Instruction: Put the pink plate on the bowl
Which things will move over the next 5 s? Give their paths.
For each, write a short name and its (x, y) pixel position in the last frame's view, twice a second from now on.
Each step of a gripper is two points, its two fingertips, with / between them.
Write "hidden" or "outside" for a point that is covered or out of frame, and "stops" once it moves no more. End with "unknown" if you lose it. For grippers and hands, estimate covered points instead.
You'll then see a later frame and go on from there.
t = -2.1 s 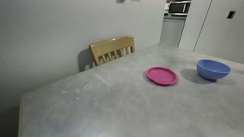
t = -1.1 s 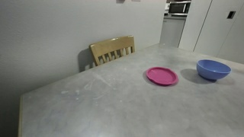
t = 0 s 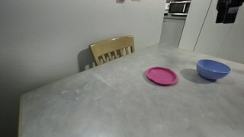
gripper: (219, 22)/(227, 22) (187, 42)/(177, 41) (171, 60)/(154, 61) (160, 69)/(144, 69) (163, 73)/(149, 75) (163, 72)/(151, 76) (166, 68)/(157, 77) (161, 76)/(155, 84) (160, 75)/(154, 83) (158, 75)/(152, 82) (154, 77)/(151, 80)

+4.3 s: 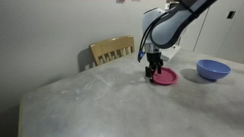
pink plate: (162, 76) (162, 74) (161, 72) (171, 66) (182, 60) (194, 55) (205, 57) (217, 60) (224, 60) (220, 54) (221, 55)
gripper: (159, 74)/(152, 82) (155, 76)/(151, 81) (153, 77)/(152, 78) (153, 74)/(151, 74) (161, 61)/(160, 62) (180, 60)/(178, 62) (207, 62)/(205, 63) (212, 58)/(210, 59) (214, 57)/(213, 58) (212, 52)/(210, 53) (211, 53)/(210, 54)

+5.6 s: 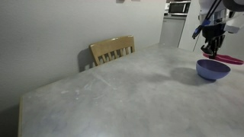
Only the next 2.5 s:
pink plate: (223, 59) (217, 61) (217, 62) (218, 64) stops
gripper: (213, 57)/(212, 58) (207, 59)/(205, 61) (206, 62)/(205, 63) (208, 62)/(205, 65) (207, 56)/(199, 64) (210, 45)/(197, 54)

